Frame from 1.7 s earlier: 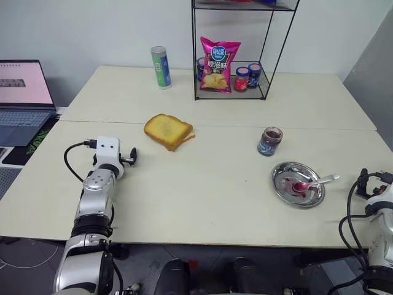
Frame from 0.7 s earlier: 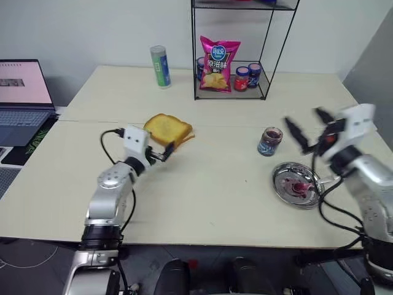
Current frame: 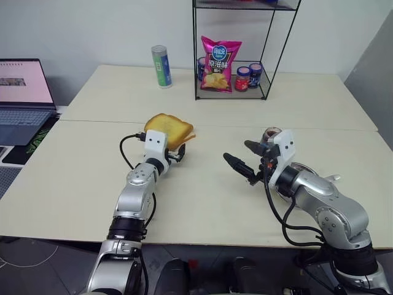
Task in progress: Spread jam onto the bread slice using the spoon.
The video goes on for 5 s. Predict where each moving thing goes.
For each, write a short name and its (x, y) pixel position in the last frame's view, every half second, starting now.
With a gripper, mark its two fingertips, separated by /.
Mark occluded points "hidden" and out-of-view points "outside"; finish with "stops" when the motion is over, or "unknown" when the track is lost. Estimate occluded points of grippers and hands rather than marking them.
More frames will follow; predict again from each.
golden toast slice: (168, 131) (168, 131) (168, 131) (168, 131) (168, 131) (168, 131) (168, 131) (168, 131) (172, 135) (190, 154) (208, 173)
left gripper: (152, 139)/(184, 144) (154, 139)/(179, 142) (159, 139)/(173, 142) (163, 139)/(167, 140) (157, 132)/(165, 133) (150, 141)/(173, 142) (147, 143)/(179, 144) (154, 139)/(181, 140) (166, 143)/(179, 144) (183, 166)/(191, 168) (200, 190)/(202, 192)
right gripper: (223, 154)/(244, 142) (223, 153)/(244, 140) (224, 152)/(245, 139) (225, 152)/(247, 138) (227, 150)/(247, 137) (227, 149)/(247, 136) (227, 148)/(248, 135) (228, 147)/(249, 134) (229, 147)/(250, 134) (236, 149)/(257, 135) (243, 150)/(264, 136)

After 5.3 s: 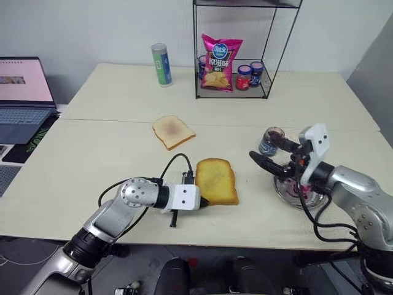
golden toast slice: (216, 182) (222, 179) stops
metal spoon: (314, 183) (314, 183) (314, 183) (314, 183) (314, 183) (314, 183) (315, 183) (315, 183) (319, 174) (305, 116) (293, 115)
left gripper: (208, 200)/(209, 203) (214, 197)/(214, 199) (218, 189)/(216, 200) (214, 161)/(215, 189) (248, 154)/(253, 186) (253, 155)/(259, 188) (252, 156)/(259, 189) (253, 158)/(260, 191) (250, 155)/(257, 188) (244, 131)/(258, 157) (240, 125)/(257, 149)
right gripper: (249, 152)/(270, 138) (251, 173)/(270, 158) (256, 180)/(275, 165) (287, 185)/(308, 179) (335, 185)/(339, 187) (326, 170)/(331, 177) (325, 165)/(330, 178) (325, 167)/(328, 176) (326, 158)/(329, 165) (313, 96)/(314, 104) (299, 96)/(299, 104)

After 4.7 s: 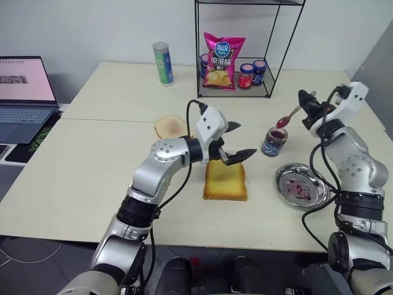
metal spoon: (295, 111) (291, 118) (288, 124) (289, 125) (295, 123) (301, 111) (277, 118) (234, 144) (227, 145) (227, 154) (232, 161)
left gripper: (241, 125)/(257, 149) (240, 125)/(256, 149) (238, 124)/(255, 149) (237, 124)/(254, 149) (236, 124)/(252, 149) (232, 121)/(247, 147) (213, 137)/(229, 162) (186, 166)/(204, 188) (183, 169)/(201, 191) (185, 166)/(202, 188) (185, 165)/(203, 187)
right gripper: (301, 92)/(302, 100) (297, 99)/(298, 107) (293, 107)/(294, 114) (297, 108)/(297, 116) (309, 106)/(309, 114) (319, 98)/(317, 105) (287, 104)/(287, 111) (228, 126)/(230, 130) (221, 124)/(224, 130) (231, 132)/(234, 140) (238, 140)/(241, 148)

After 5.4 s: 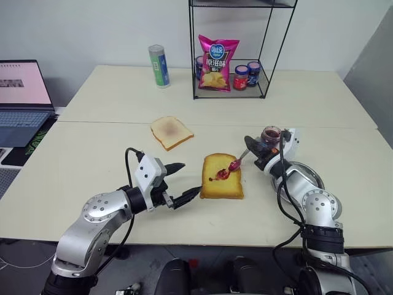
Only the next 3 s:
metal spoon: (242, 157) (222, 163) (247, 163) (287, 132) (325, 168) (314, 178) (303, 179)
left gripper: (185, 165)/(203, 186) (187, 165)/(204, 187) (188, 163)/(204, 187) (225, 141)/(233, 171) (261, 166)/(257, 198) (264, 165)/(260, 197) (259, 159)/(258, 191)
right gripper: (245, 137)/(248, 144) (223, 143)/(227, 151) (249, 145)/(251, 152) (296, 109)/(298, 119) (335, 150)/(336, 159) (335, 157)/(335, 167) (341, 151)/(340, 161)

